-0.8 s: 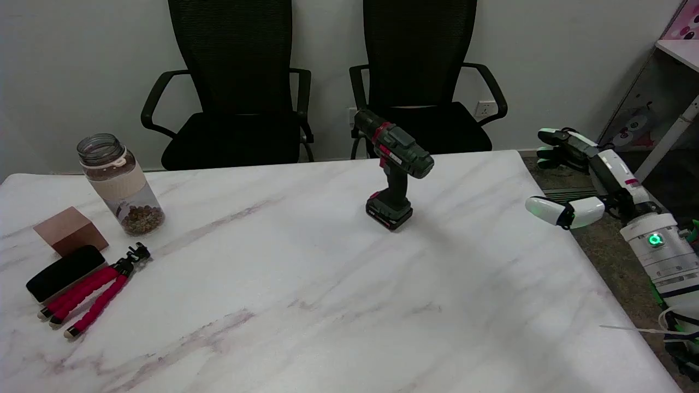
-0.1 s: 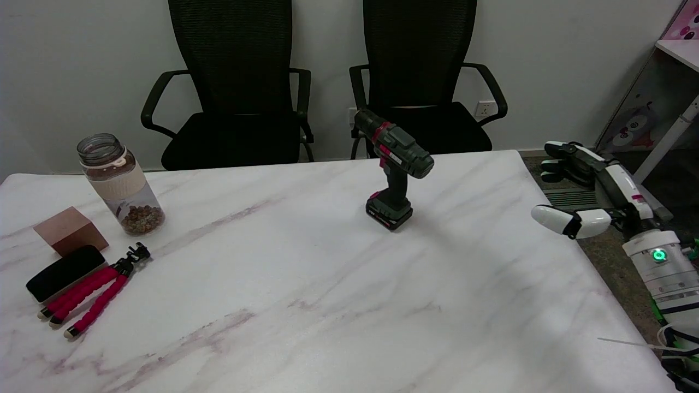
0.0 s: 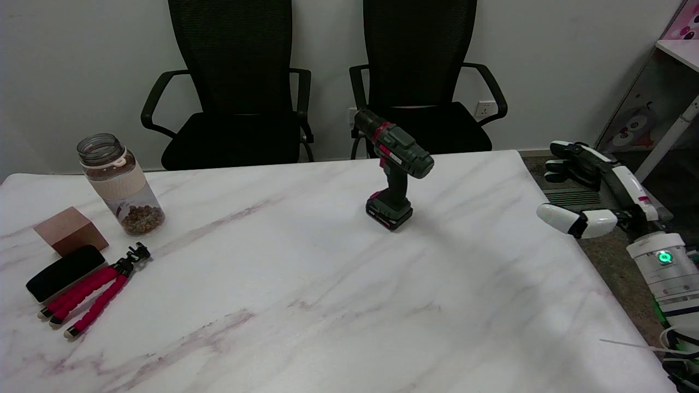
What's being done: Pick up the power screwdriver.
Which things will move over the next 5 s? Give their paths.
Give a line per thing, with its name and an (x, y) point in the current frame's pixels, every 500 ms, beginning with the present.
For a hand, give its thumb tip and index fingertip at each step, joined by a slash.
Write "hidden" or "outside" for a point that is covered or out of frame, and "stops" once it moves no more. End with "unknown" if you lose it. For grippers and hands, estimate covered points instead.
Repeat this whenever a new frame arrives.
white and black robot hand: (538, 211)/(552, 146) (562, 200)/(568, 142) (575, 192)/(573, 141) (542, 199)/(535, 152) (492, 201)/(494, 155) (460, 209)/(465, 160) (442, 211)/(449, 159) (427, 203)/(431, 155) (411, 196)/(415, 152) (398, 194)/(404, 152) (389, 193)/(396, 152)

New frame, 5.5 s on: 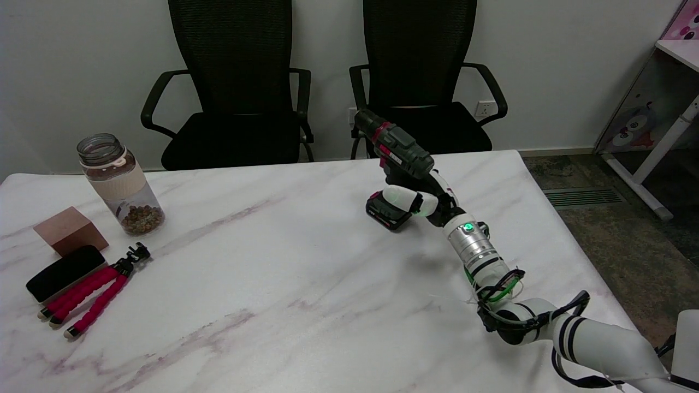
dark green and red power screwdriver: (394, 167) (394, 167) (394, 167) (393, 167) (389, 167) (388, 169) (391, 170) (392, 168) (388, 164) (377, 149) (370, 141)
white and black robot hand: (384, 192)/(391, 152) (384, 185)/(388, 150) (383, 180)/(385, 149) (376, 176)/(379, 148) (368, 172)/(372, 149) (365, 171)/(370, 150) (366, 168)/(370, 150) (364, 166)/(368, 148) (358, 163)/(366, 145) (347, 150)/(357, 134) (340, 142)/(352, 128)

